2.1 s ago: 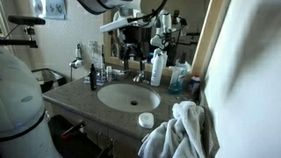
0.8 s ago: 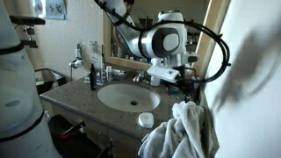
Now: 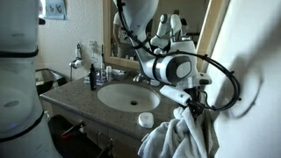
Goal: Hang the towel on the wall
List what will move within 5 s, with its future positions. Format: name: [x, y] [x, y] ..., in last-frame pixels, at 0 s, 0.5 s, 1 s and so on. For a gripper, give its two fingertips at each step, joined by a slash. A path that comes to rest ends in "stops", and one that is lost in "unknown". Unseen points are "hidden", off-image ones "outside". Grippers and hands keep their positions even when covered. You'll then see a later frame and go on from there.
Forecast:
light grey towel: [176, 137] [178, 136] [184, 124] [191, 79] [214, 44] [224, 23] [225, 10] [232, 12] [232, 14] [233, 18] [234, 21]
gripper: [195, 119]/[187, 115] [197, 116]/[195, 115] [209, 91]/[207, 90] [210, 37]/[208, 38] outside outside outside outside outside outside outside

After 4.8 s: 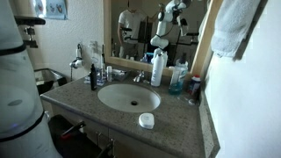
light grey towel: [234, 21] [234, 22] [234, 22] [237, 23] [237, 23] [236, 23] [232, 23] [229, 23] [226, 22] [222, 22] [214, 20]

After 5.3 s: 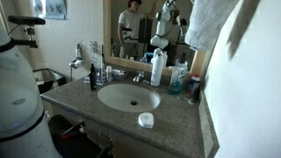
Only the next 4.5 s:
light grey towel: [208, 19] [203, 17] [203, 17] [215, 20] [225, 24] [227, 30] [231, 36] stops

